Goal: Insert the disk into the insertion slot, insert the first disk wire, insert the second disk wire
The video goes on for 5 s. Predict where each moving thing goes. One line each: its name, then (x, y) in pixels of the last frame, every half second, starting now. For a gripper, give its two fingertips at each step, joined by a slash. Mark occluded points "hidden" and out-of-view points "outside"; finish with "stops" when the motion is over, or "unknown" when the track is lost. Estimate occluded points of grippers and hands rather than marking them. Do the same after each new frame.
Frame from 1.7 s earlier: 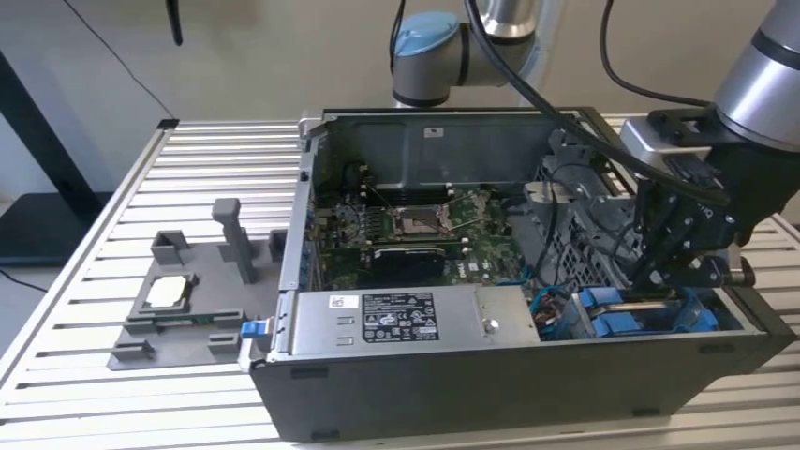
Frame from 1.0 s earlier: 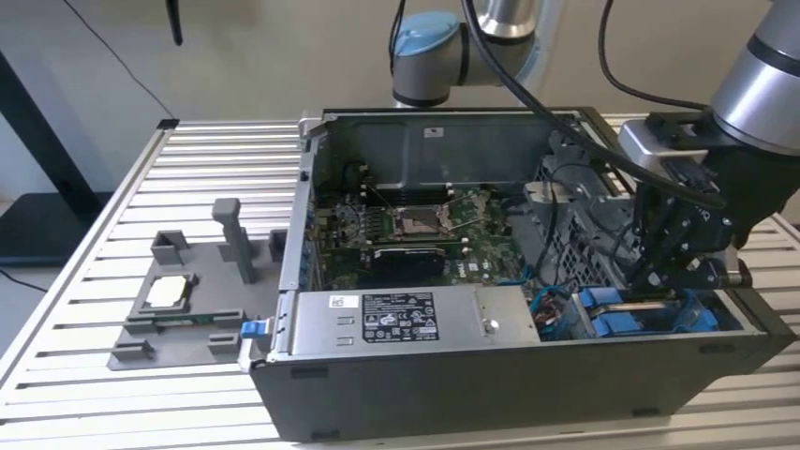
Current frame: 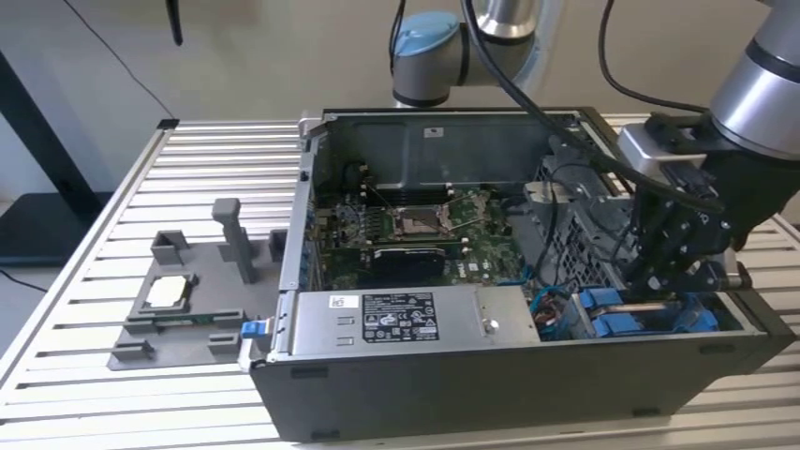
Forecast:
gripper: (634, 281)/(638, 288) (640, 268)/(647, 279) (650, 253)/(658, 265) (662, 237)/(669, 249) (654, 240)/(661, 252) (639, 245)/(646, 256) (633, 246)/(640, 257) stops

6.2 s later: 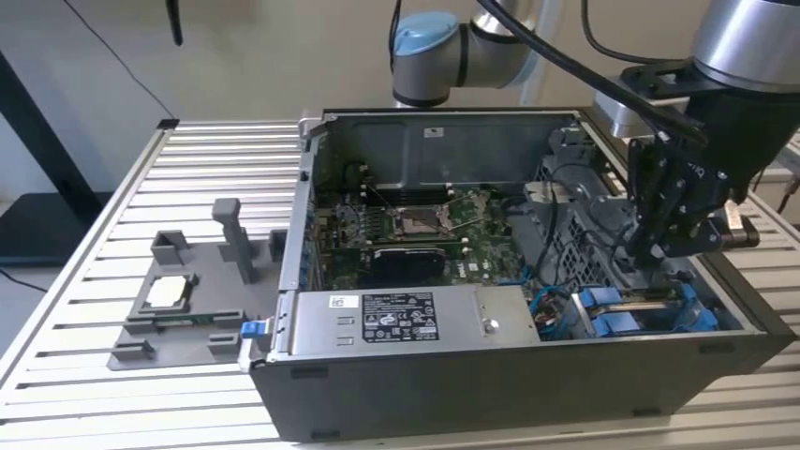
gripper: (637, 251)/(644, 261) (636, 254)/(643, 263) (639, 257)/(642, 261) (638, 258)/(641, 263) (637, 262)/(640, 267) (641, 268)/(644, 273) (639, 270)/(642, 275) (635, 272)/(638, 277) stops

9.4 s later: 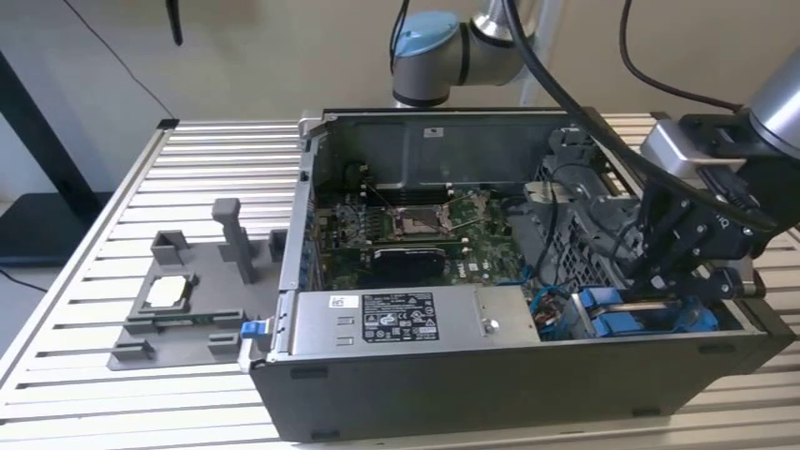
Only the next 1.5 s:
gripper: (633, 274)/(639, 286) (635, 268)/(642, 280) (641, 258)/(647, 271) (648, 248)/(654, 260)

